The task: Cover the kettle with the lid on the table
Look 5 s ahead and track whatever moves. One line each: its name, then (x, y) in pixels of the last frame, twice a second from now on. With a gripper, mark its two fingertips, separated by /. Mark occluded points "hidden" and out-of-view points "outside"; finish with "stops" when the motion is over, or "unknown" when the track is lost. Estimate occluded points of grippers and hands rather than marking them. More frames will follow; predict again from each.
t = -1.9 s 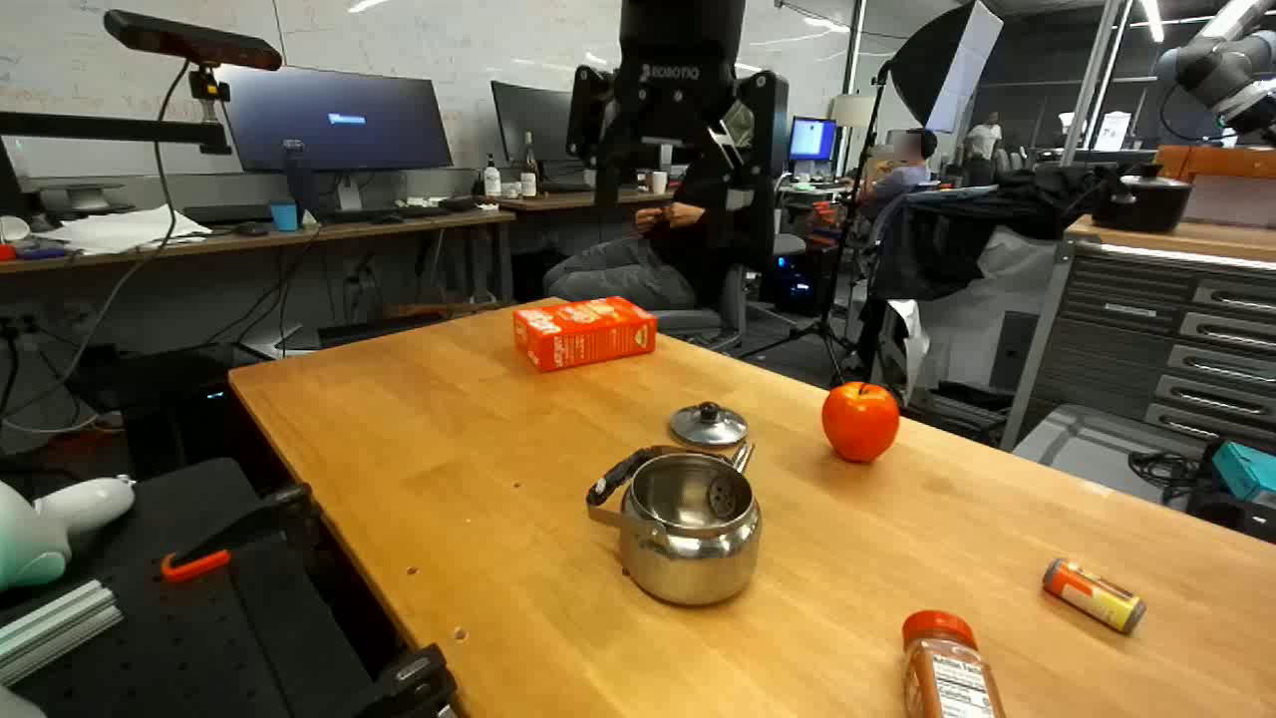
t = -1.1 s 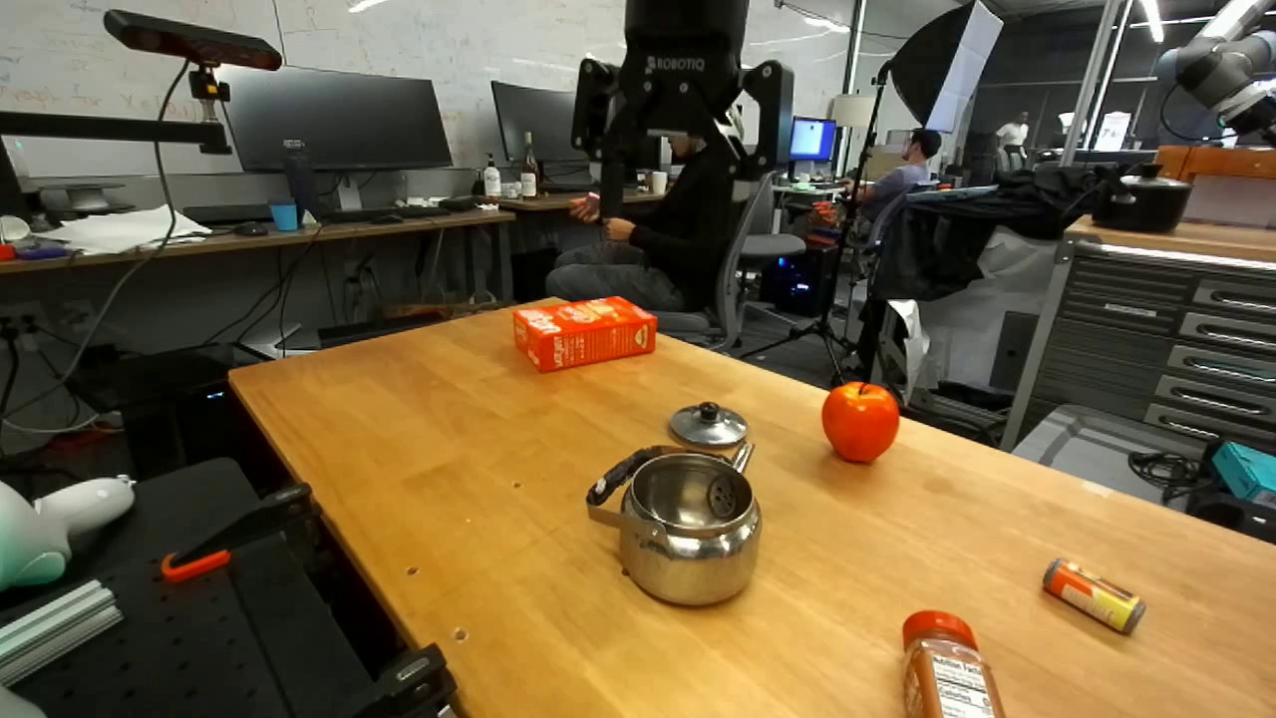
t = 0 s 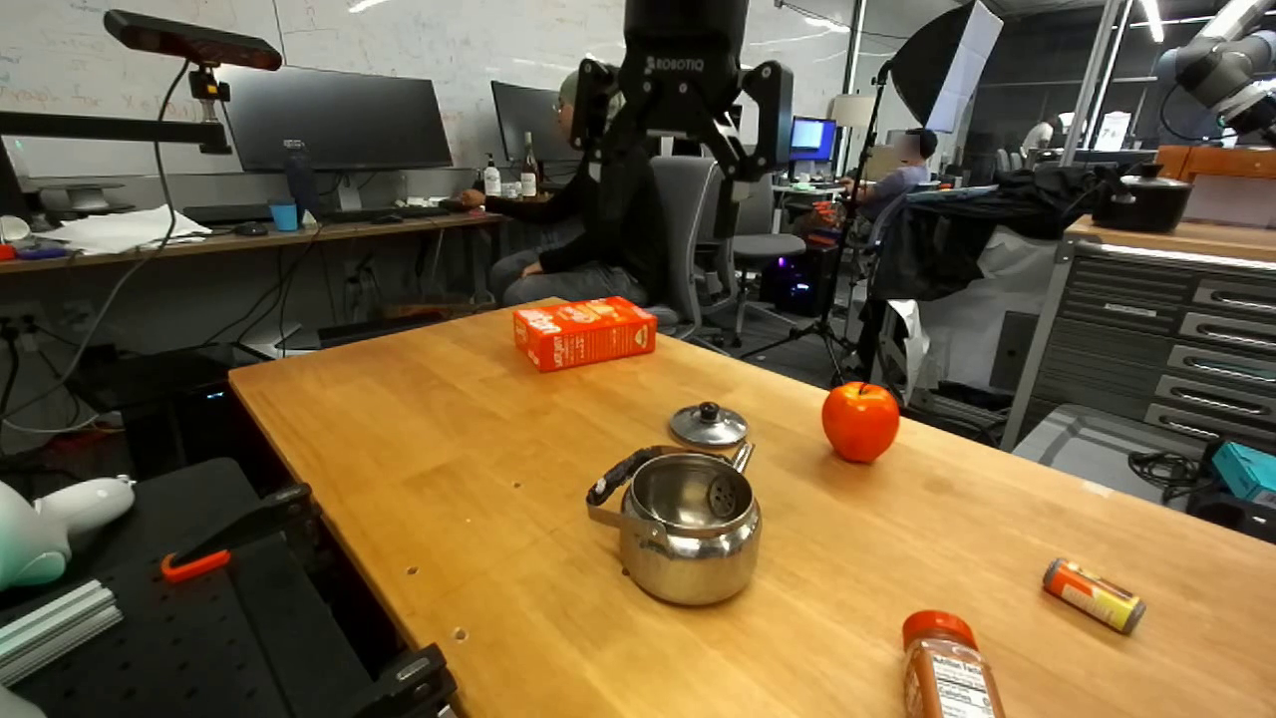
gripper: (724, 238)/(616, 221) (721, 220)/(618, 210) (728, 215)/(635, 210) (733, 221)/(651, 216) (737, 249)/(661, 240) (746, 281)/(675, 269) (743, 317)/(675, 302) (742, 347)/(676, 330) (750, 372)/(684, 354) (752, 390)/(686, 372) (752, 406)/(685, 388)

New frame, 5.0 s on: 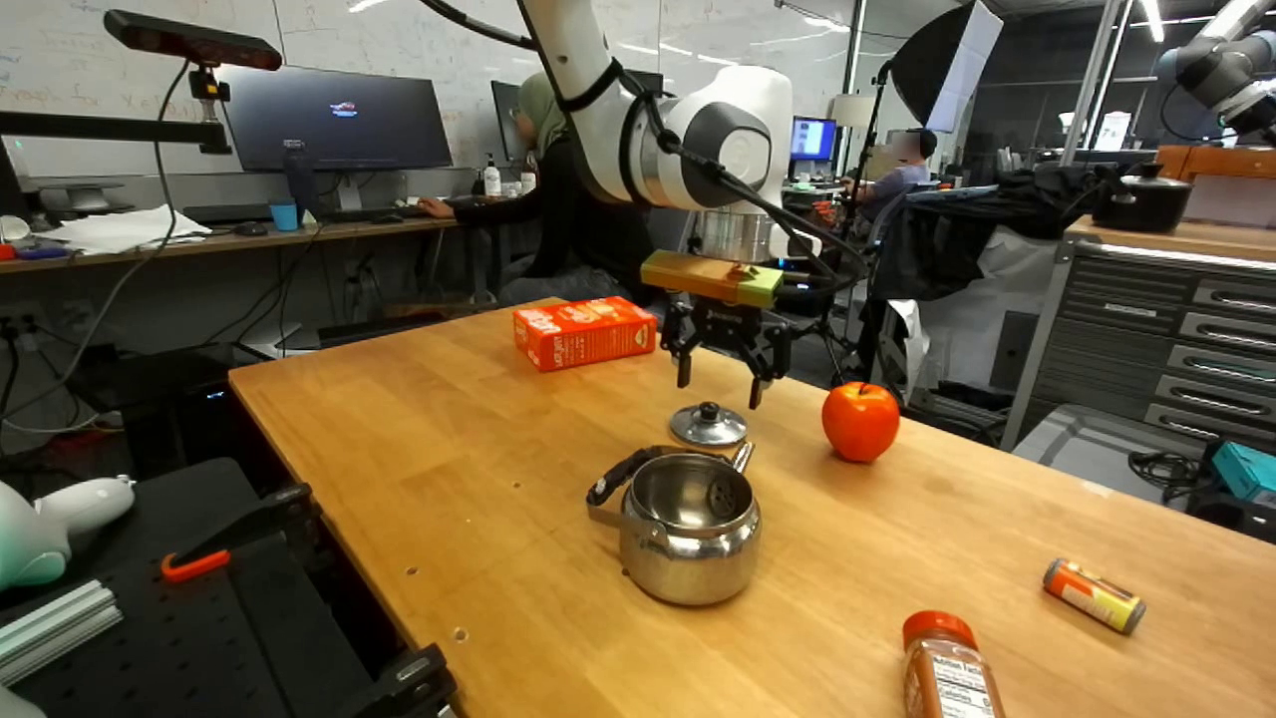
steel lid with black knob: (708, 425) (708, 425) (716, 429) (717, 427) (728, 393) (733, 368) (729, 362) (714, 384) (700, 418) (700, 430) (699, 443)
gripper: (752, 406)/(685, 388) (746, 417)/(687, 401) (726, 425)/(704, 419) (726, 424)/(705, 419) (736, 390)/(715, 386) (743, 361)/(721, 358) (740, 346)/(715, 343) (730, 377)/(701, 373) (706, 420)/(676, 414) (705, 428)/(672, 422) (713, 433)/(679, 427)

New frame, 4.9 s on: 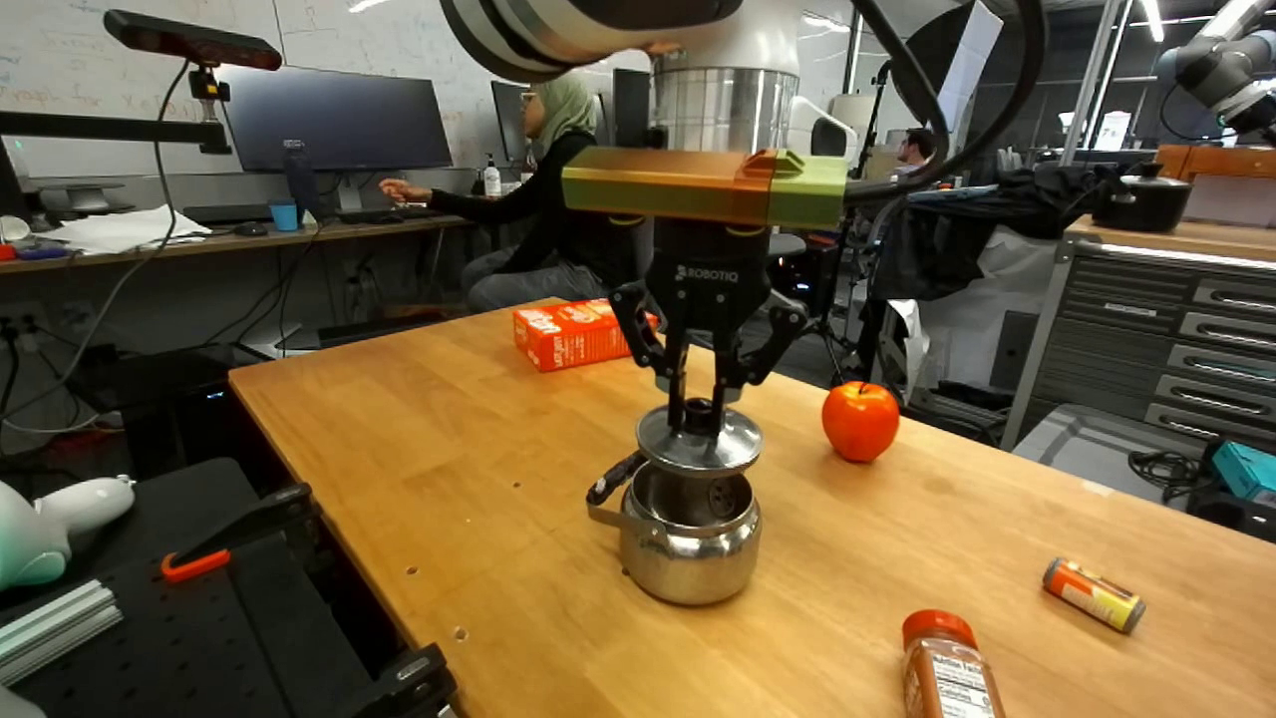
steel lid with black knob: (700, 439) (696, 454) (692, 469) (688, 482) (690, 480) (693, 484) (694, 495) stops
gripper: (715, 431)/(680, 425) (705, 446)/(671, 439) (702, 468)/(669, 461) (701, 479)/(669, 472) (704, 474)/(671, 467) (710, 476)/(677, 469) (709, 490)/(676, 482) (729, 493)/(659, 479) (761, 451)/(651, 434) (763, 371)/(658, 356) (750, 310)/(655, 293)

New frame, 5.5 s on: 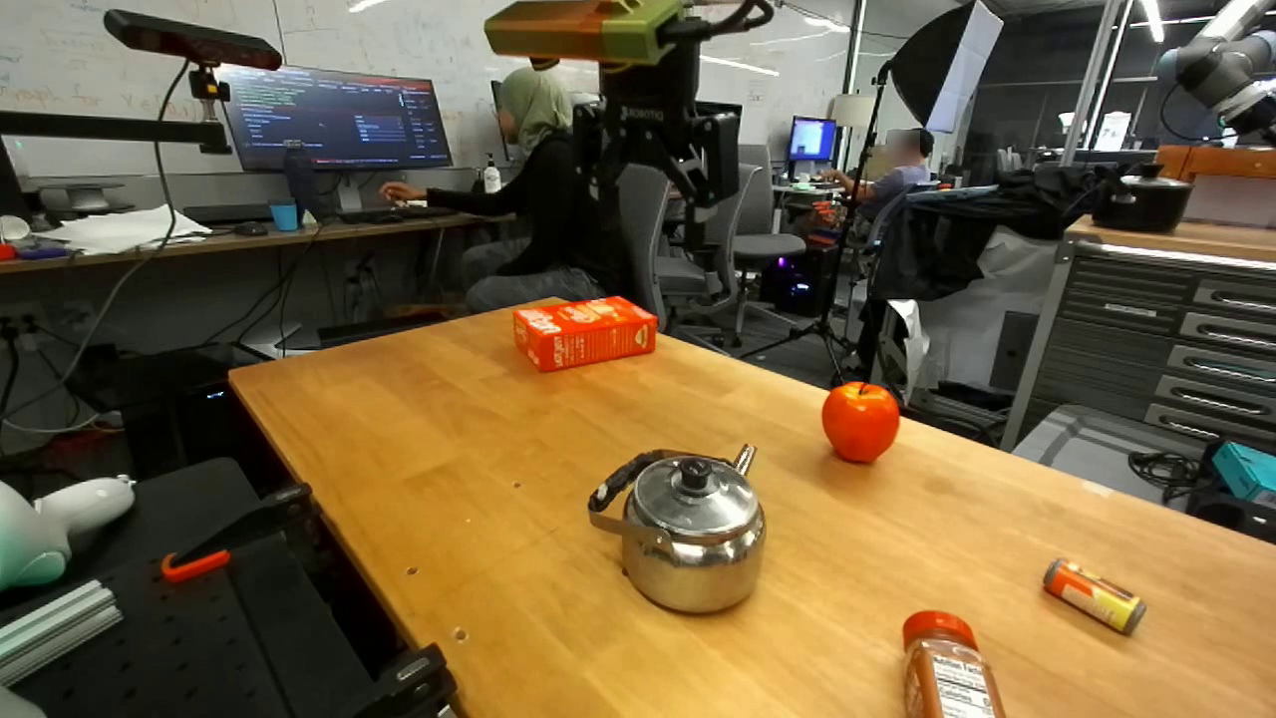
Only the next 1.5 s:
gripper: (693, 249)/(614, 230) (644, 190)/(573, 172) (619, 176)/(546, 163) (616, 182)/(542, 169)

